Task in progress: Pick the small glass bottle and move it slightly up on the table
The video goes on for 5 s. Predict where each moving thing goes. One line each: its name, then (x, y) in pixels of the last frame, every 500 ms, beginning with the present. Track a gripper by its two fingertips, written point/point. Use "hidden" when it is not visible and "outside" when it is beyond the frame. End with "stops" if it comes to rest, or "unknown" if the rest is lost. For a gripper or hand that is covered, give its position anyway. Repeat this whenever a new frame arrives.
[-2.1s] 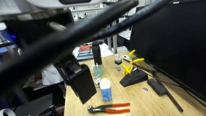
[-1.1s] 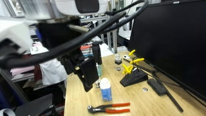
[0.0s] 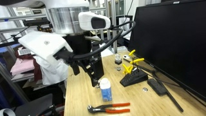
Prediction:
black robot gripper: (95, 86)/(77, 74) (97, 80)/(83, 70) (98, 79)/(86, 69) (100, 78)/(90, 69) (99, 80)/(95, 71) (101, 81)/(97, 72) (101, 86)/(97, 77) (101, 87)/(97, 79) (101, 88)/(96, 79) (101, 88)/(96, 80) (100, 87)/(97, 82)

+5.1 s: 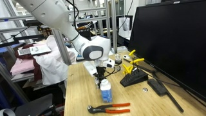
small glass bottle: (98, 83) (99, 81) (104, 75) (116, 76) (128, 80) (130, 81) (122, 86) (121, 88) stops
black robot gripper: (100, 86)/(97, 82) (101, 84)/(98, 80) (106, 79)/(104, 75) (117, 81)/(116, 76) (129, 83)/(128, 78) (130, 85)/(130, 80) (122, 89)/(123, 84) (121, 91)/(122, 86) (119, 89)/(121, 83) (116, 87)/(119, 80) (114, 86)/(118, 77)

